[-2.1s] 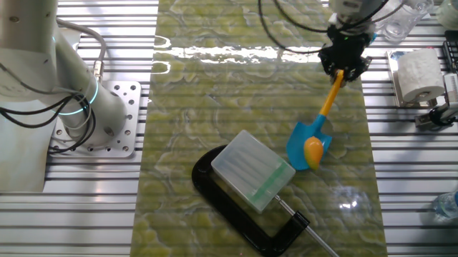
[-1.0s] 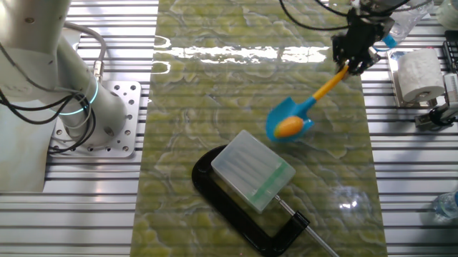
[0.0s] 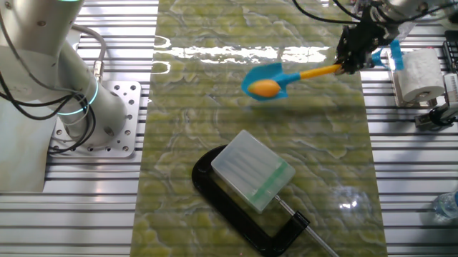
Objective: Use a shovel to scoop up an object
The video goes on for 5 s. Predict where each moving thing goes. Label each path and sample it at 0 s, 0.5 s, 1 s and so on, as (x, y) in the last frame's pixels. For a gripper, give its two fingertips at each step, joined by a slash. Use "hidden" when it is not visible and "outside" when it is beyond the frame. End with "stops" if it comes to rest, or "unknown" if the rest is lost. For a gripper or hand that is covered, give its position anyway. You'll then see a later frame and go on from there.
blue and orange toy shovel: (318, 72) (315, 63) (307, 52) (300, 45) (293, 42) (289, 41) (284, 40) (279, 42) (276, 44) (275, 47) (274, 48)
orange toy mango: (264, 88) (259, 66) (252, 48) (247, 42) (241, 41) (237, 42) (233, 41) (228, 44) (225, 47) (224, 49) (224, 51)
gripper: (335, 68)/(336, 73) (332, 64)/(333, 68) (320, 53)/(320, 57) (313, 47)/(313, 51) (306, 44)/(305, 48) (301, 44)/(301, 47) (298, 41)/(298, 45) (292, 44)/(292, 47) (289, 46)/(289, 50) (288, 49)/(288, 52) (288, 50)/(288, 53)

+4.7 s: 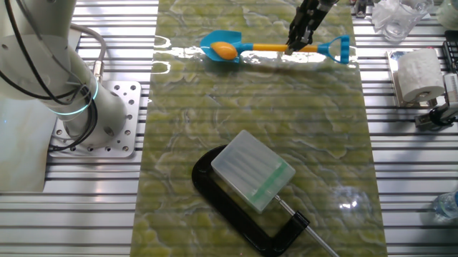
gripper: (288, 49)/(288, 53) (287, 50)/(287, 54) (287, 52)/(287, 56) (287, 52)/(287, 57) (288, 50)/(288, 55) (288, 49)/(288, 50) (285, 54)/(285, 54) (274, 58)/(274, 58) (275, 58)/(275, 58) (253, 52)/(253, 52) (236, 45)/(236, 45)

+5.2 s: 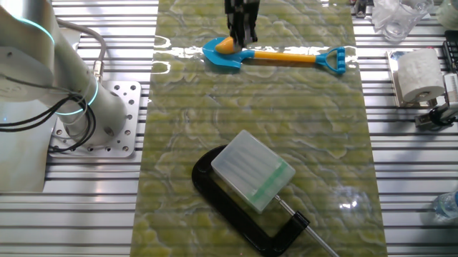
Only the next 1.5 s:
gripper: (238, 51)/(238, 51) (238, 70)/(238, 70) (241, 75)/(241, 75) (243, 76)/(243, 76)

